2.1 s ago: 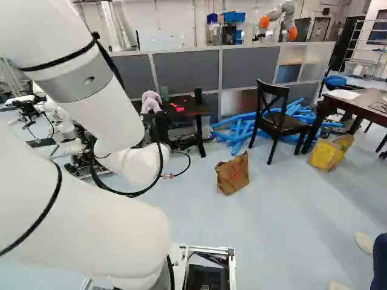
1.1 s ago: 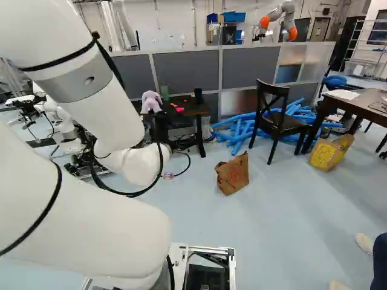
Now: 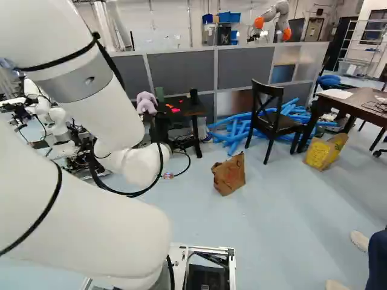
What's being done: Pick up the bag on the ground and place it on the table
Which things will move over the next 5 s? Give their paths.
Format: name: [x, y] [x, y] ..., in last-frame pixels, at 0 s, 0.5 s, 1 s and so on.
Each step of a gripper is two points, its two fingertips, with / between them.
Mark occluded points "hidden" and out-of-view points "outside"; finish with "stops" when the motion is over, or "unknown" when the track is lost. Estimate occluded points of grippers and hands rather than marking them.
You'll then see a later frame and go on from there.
brown Trader Joe's paper bag: [229, 175] [216, 173] [206, 173] [203, 176] [197, 179] [191, 184] [192, 189] [189, 199] [183, 213] [183, 217] [183, 217]

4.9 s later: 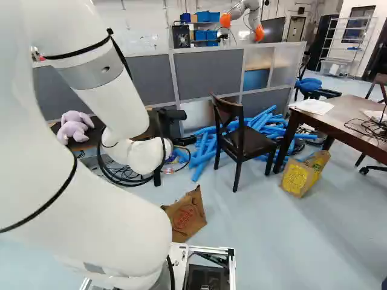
black gripper with orange fingertips: [196, 141]/[194, 137] [193, 143]/[192, 140] [192, 149]/[190, 145] [191, 156]/[190, 153] [193, 164]/[192, 160] [192, 170]/[192, 166] [191, 176]/[192, 172] [190, 182]/[191, 178] [190, 187]/[191, 182] [190, 189]/[192, 184] [190, 192]/[191, 188]

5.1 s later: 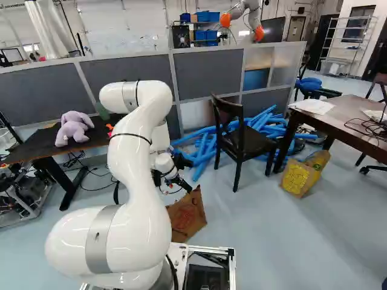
brown Trader Joe's paper bag: [183, 217] [183, 217] [183, 217] [183, 217] [183, 217] [183, 217] [183, 216] [183, 215] [182, 213] [181, 210] [180, 206]
black gripper with orange fingertips: [190, 193]/[191, 188] [189, 203]/[189, 197] [187, 209]/[187, 202] [185, 215]/[185, 206] [183, 220]/[183, 210] [181, 218]/[181, 211] [180, 215]/[180, 212] [179, 213]/[179, 211] [179, 210]/[179, 208] [178, 207]/[178, 205] [177, 203]/[177, 201]

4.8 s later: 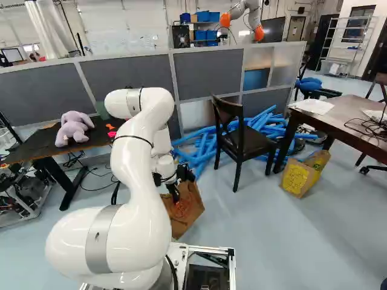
brown Trader Joe's paper bag: [180, 208] [179, 204] [178, 199] [177, 195] [176, 193] [174, 192] [172, 190] [170, 187] [168, 184] [167, 180] [166, 176]
black gripper with orange fingertips: [178, 205]/[178, 203] [177, 200]/[177, 199] [176, 196]/[176, 194] [175, 192]/[175, 190] [174, 190]/[174, 188] [172, 189]/[172, 187] [170, 188]/[170, 186] [168, 186]/[168, 184] [167, 183]/[167, 181] [167, 180]/[167, 178] [166, 175]/[167, 173]

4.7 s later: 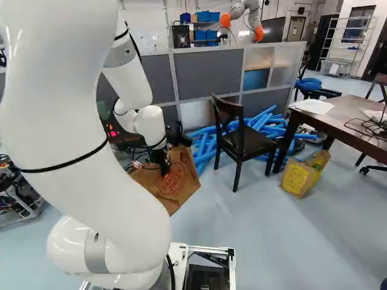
brown Trader Joe's paper bag: [167, 179] [166, 174] [166, 169] [166, 164] [166, 159] [167, 152] [167, 148] [166, 143] [166, 133] [166, 123] [166, 115]
black gripper with orange fingertips: [166, 178]/[166, 176] [167, 173]/[167, 171] [167, 167]/[168, 165] [168, 163]/[168, 161] [168, 156]/[169, 155] [170, 150]/[171, 148] [171, 144]/[171, 143] [171, 138]/[171, 137] [171, 128]/[171, 127] [171, 118]/[171, 116] [170, 110]/[171, 109]

